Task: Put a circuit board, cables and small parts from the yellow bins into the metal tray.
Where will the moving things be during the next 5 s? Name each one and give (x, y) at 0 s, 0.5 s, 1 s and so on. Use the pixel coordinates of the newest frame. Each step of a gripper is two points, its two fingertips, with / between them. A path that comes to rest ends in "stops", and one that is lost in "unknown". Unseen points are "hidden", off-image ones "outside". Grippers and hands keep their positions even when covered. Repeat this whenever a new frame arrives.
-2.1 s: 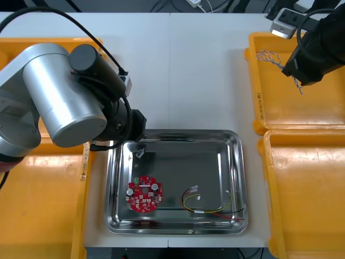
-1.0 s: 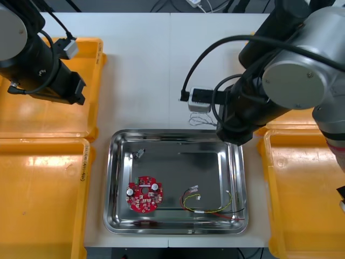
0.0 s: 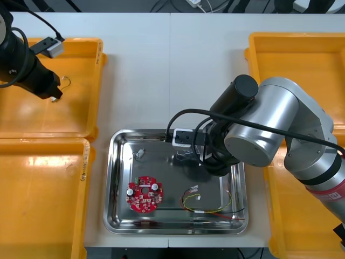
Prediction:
small white part with black wire: (61, 90) (61, 90) (61, 90) (61, 90) (61, 90) (61, 90) (60, 90) (57, 89) (56, 95) (54, 88) (49, 80)
left gripper: (52, 87)/(59, 98) (50, 86)/(58, 96) (48, 83)/(56, 93) (48, 83)/(56, 92) (53, 89)/(60, 99) (56, 93)/(64, 102) (57, 94)/(63, 100) (57, 94)/(60, 98) (56, 100)/(59, 104) (53, 94)/(56, 97) (49, 87)/(52, 90)
right gripper: (206, 159)/(205, 163) (207, 156)/(206, 160) (208, 153)/(206, 160) (209, 152)/(207, 165) (216, 153)/(213, 167) (241, 132)/(235, 147) (276, 105)/(269, 121) (315, 81)/(307, 100) (340, 81)/(333, 101) (344, 86)/(342, 106) (344, 89)/(342, 109)

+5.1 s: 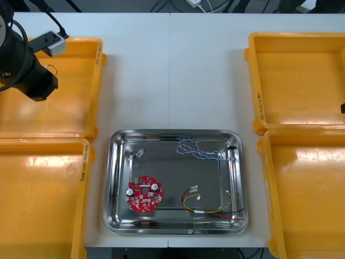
small white part with black wire: (48, 79) (75, 74) hidden hidden hidden hidden hidden hidden hidden (143, 153) (143, 153)
left gripper: (49, 85)/(52, 89) (78, 84)/(81, 88) (114, 100)/(117, 103) (140, 129)/(144, 131) (145, 149)/(150, 150) (146, 159)/(150, 159) (145, 161)/(151, 161) (142, 159)/(154, 160) (141, 156)/(154, 157) (143, 142)/(155, 147) (131, 119)/(136, 132)
right gripper: (344, 89)/(342, 110) (344, 92)/(341, 113) (344, 96)/(341, 117) (344, 102)/(340, 123) stops

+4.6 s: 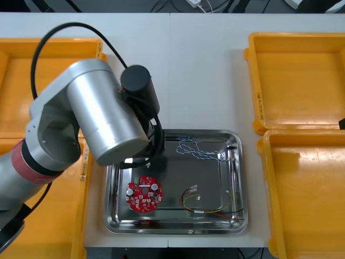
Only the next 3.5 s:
left gripper: (143, 139)/(156, 145) (128, 114)/(132, 129) (87, 93)/(89, 112) (47, 81)/(50, 104) (16, 94)/(22, 115) (2, 102)/(8, 124) (1, 107)/(5, 128) (0, 110)/(3, 129)

